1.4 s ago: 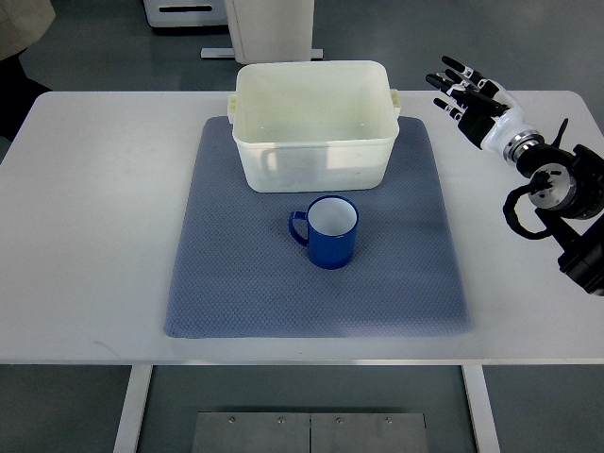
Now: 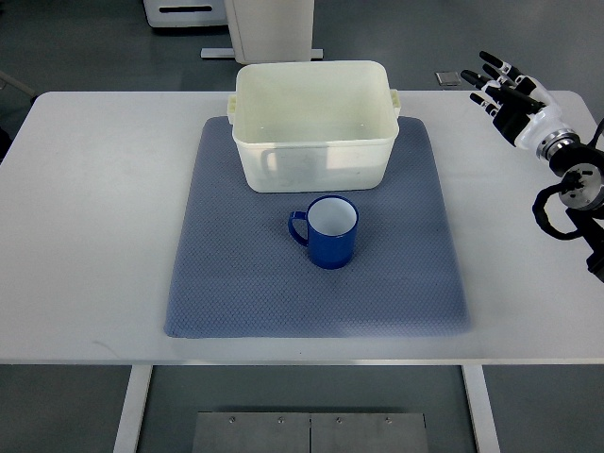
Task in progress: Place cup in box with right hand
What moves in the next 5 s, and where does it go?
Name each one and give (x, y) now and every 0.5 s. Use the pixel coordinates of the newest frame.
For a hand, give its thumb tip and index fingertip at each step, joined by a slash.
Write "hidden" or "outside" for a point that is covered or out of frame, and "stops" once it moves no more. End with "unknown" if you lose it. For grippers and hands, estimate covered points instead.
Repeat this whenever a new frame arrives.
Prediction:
five-fingered robot hand: (462, 74)/(481, 54) (471, 72)/(477, 44) (479, 70)/(473, 34) (452, 83)/(438, 36) (370, 120)/(352, 59) (327, 179)/(299, 108) (322, 207)/(295, 145) (322, 222)/(300, 168) (324, 236)/(303, 184) (323, 242)/(303, 194) (319, 244)/(300, 200)

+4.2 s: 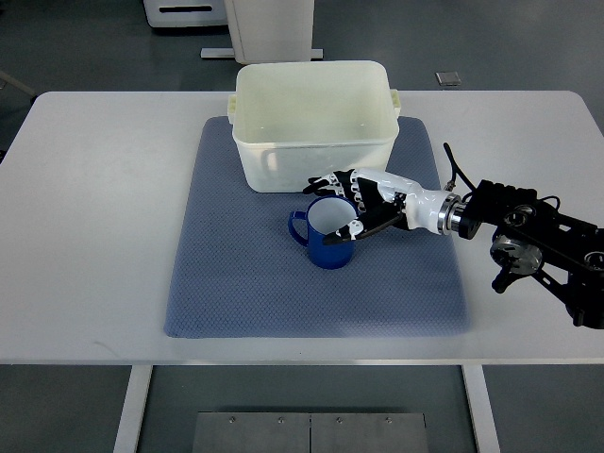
blue mug: (329, 232) (328, 234) (327, 235) (327, 237) (342, 199) (358, 127) (354, 91) (347, 65) (349, 78) (348, 86) (351, 126)
five-fingered robot hand: (325, 241)/(304, 191) (321, 243)/(302, 196) (317, 244)/(299, 202) (313, 246)/(297, 207) (326, 208)/(311, 167) (342, 138)/(322, 91) (334, 96)/(323, 53) (321, 63)/(322, 25) (319, 74)/(328, 39) (319, 82)/(329, 47) (315, 92)/(325, 49)

